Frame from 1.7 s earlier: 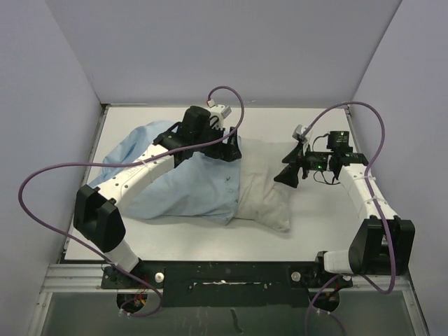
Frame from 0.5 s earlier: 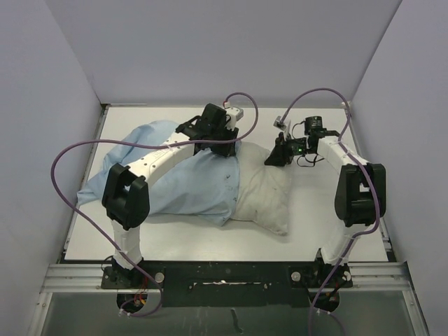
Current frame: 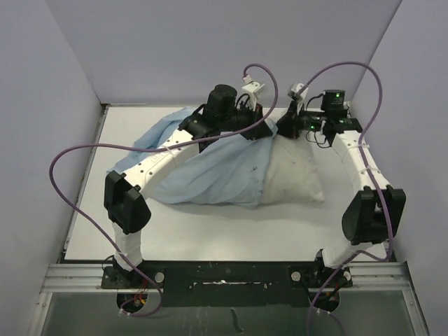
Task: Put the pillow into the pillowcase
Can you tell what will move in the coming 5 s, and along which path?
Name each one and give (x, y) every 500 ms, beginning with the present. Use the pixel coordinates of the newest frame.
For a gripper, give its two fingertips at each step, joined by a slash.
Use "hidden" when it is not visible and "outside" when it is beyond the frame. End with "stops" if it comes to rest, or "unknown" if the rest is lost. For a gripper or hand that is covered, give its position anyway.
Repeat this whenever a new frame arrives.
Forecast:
white pillow: (245, 167) (236, 181) (227, 194) (241, 167) (243, 166) (226, 195) (229, 195) (224, 180) (221, 171) (221, 167) (213, 165)
light blue pillowcase: (200, 160) (187, 172) (175, 183) (193, 176) (192, 174) (168, 180) (167, 180) (167, 174) (177, 166) (190, 158) (174, 161)
robot's left gripper: (272, 134)/(273, 134) (244, 188)/(246, 189) (244, 191)/(245, 191) (245, 126)/(247, 127) (239, 193)/(242, 197) (219, 172)/(236, 184) (225, 168)/(239, 175) (226, 160)/(227, 161) (226, 124)/(227, 125) (220, 202)/(221, 203) (210, 199)/(211, 200)
robot's right gripper: (269, 129)/(270, 128) (276, 190)/(278, 168) (271, 178)/(274, 154) (258, 107)/(258, 104) (265, 192)/(265, 190) (261, 196)/(261, 194) (278, 168)/(284, 145) (252, 168)/(252, 166) (262, 112)/(262, 110) (249, 195)/(249, 192) (252, 190)/(244, 165)

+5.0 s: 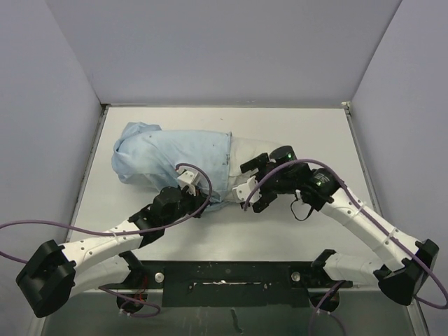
white pillow: (212, 165) (213, 165) (212, 168) (206, 179) (204, 182) (203, 182) (203, 185) (210, 192) (212, 193) (219, 188) (226, 183)
light blue pillowcase: (173, 162) (173, 166) (174, 168) (164, 181) (161, 185) (164, 188) (168, 195) (167, 202) (168, 202) (177, 173) (184, 147)
robot's left gripper: (210, 199)/(211, 200) (207, 199)/(208, 199) (209, 201)/(210, 202) (205, 192)/(213, 197) (206, 174)/(220, 176) (227, 173)/(229, 174) (258, 161)/(259, 161) (235, 204)/(241, 209) (184, 168)/(198, 168) (204, 142)/(205, 142) (206, 133)/(223, 141)
robot's right gripper: (254, 189)/(246, 164) (259, 174)/(260, 149) (254, 181)/(255, 170) (243, 191)/(243, 189) (240, 193)/(240, 191) (238, 192)/(238, 191) (234, 188)/(234, 182) (279, 181)/(277, 155) (250, 171)/(251, 162) (248, 190)/(248, 187) (270, 178)/(271, 162)

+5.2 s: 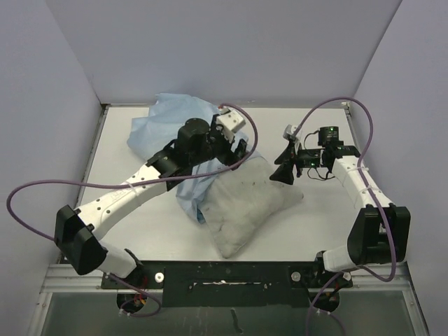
white pillow: (227, 183) (227, 183) (226, 176) (227, 182) (223, 180) (215, 180) (213, 185) (215, 187) (226, 166) (206, 182) (202, 181)
light blue pillowcase: (185, 146) (185, 146) (191, 146) (194, 153) (191, 152) (182, 158) (181, 162) (181, 162) (190, 158) (166, 183) (163, 181)
robot's left gripper: (234, 137)/(249, 152) (231, 160)/(237, 168) (256, 154)/(257, 155) (241, 178)/(242, 178) (254, 173)/(255, 173) (238, 184)/(241, 188) (212, 152)/(229, 162) (233, 165)/(235, 166) (249, 142)/(250, 143) (230, 196)/(230, 197) (226, 193)/(227, 193)
robot's right gripper: (270, 177)/(274, 163) (267, 179)/(273, 166) (258, 168)/(259, 167) (281, 166)/(288, 152) (271, 182)/(272, 181) (258, 151)/(259, 149) (259, 185)/(259, 183) (258, 186)/(258, 184) (255, 131)/(255, 128) (269, 192)/(265, 169) (257, 180)/(258, 165)

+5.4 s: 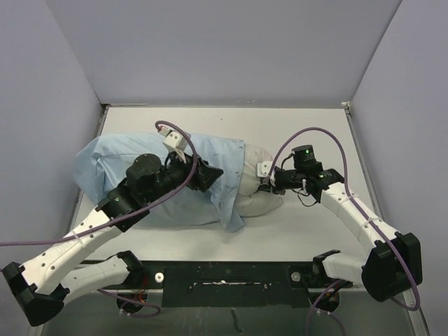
white pillow: (199, 180) (199, 180) (197, 150) (195, 180) (198, 184) (200, 182) (201, 182) (202, 181) (203, 177) (207, 173) (207, 184)
light blue pillowcase: (161, 180) (161, 180) (177, 163) (173, 186) (169, 189) (170, 189) (172, 190) (173, 191) (175, 184) (180, 173) (183, 176)
robot's left gripper: (209, 163)/(223, 170) (215, 158)/(228, 161) (244, 104)/(245, 105) (240, 174)/(241, 175) (242, 190)/(243, 191) (249, 182)/(249, 183) (229, 204)/(238, 216) (223, 137)/(244, 138) (241, 145)/(242, 145) (267, 158)/(270, 159) (249, 188)/(251, 190)
robot's right gripper: (256, 188)/(256, 185) (255, 187)/(255, 184) (249, 139)/(249, 136) (266, 209)/(263, 201) (283, 193)/(281, 165) (240, 189)/(240, 187) (282, 187)/(285, 161) (257, 158)/(267, 148) (250, 164)/(251, 164) (259, 151)/(261, 151) (293, 160)/(303, 152)

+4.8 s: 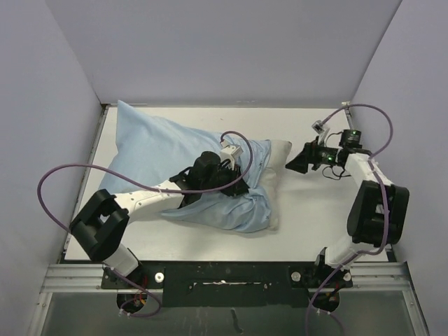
white pillow: (211, 181) (201, 188) (202, 191) (202, 192) (203, 192) (207, 190) (214, 171) (211, 157) (186, 188) (171, 225) (171, 225)
light blue pillowcase: (185, 174) (179, 179) (183, 180) (183, 180) (184, 180) (189, 179) (195, 167) (188, 161) (161, 190) (153, 223) (153, 223)
robot's left gripper: (249, 188)/(250, 189) (245, 187)/(249, 190) (239, 134)/(257, 145) (243, 152)/(258, 162) (244, 154)/(256, 160) (262, 157)/(266, 160) (294, 115)/(294, 116) (252, 178)/(253, 181) (217, 203)/(222, 211) (208, 180)/(222, 185) (221, 205)/(227, 207)
robot's right gripper: (286, 166)/(296, 159) (267, 171)/(269, 170) (267, 167)/(267, 166) (267, 168)/(268, 167) (269, 168)/(270, 167) (270, 168)/(270, 167) (272, 133)/(272, 132) (254, 175)/(253, 164) (273, 200)/(270, 172) (257, 192)/(259, 178) (255, 196)/(256, 182)

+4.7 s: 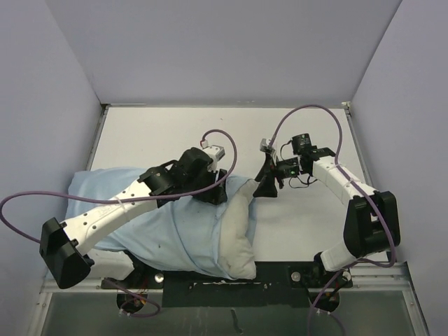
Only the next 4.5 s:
white pillow: (171, 225) (171, 226) (174, 221) (178, 216) (182, 212) (186, 208) (193, 201) (192, 202) (227, 172) (268, 141)
light blue pillowcase: (153, 223) (153, 224) (158, 220) (162, 216) (167, 212) (172, 208) (181, 202) (184, 203) (224, 172) (268, 141)
robot's left gripper: (212, 194)/(226, 199) (228, 209)/(229, 210) (261, 170)/(262, 170) (263, 167)/(274, 171) (243, 224)/(255, 231) (280, 218)/(281, 218) (271, 199)/(287, 216) (136, 170)/(162, 168) (174, 157)/(180, 155) (179, 128)/(198, 127)
robot's right gripper: (253, 194)/(255, 181) (262, 196)/(261, 180) (240, 203)/(240, 201) (291, 159)/(295, 148) (271, 197)/(271, 195) (273, 193)/(273, 191) (295, 183)/(300, 170) (245, 197)/(243, 173) (265, 140)/(266, 138) (315, 121)/(338, 104)

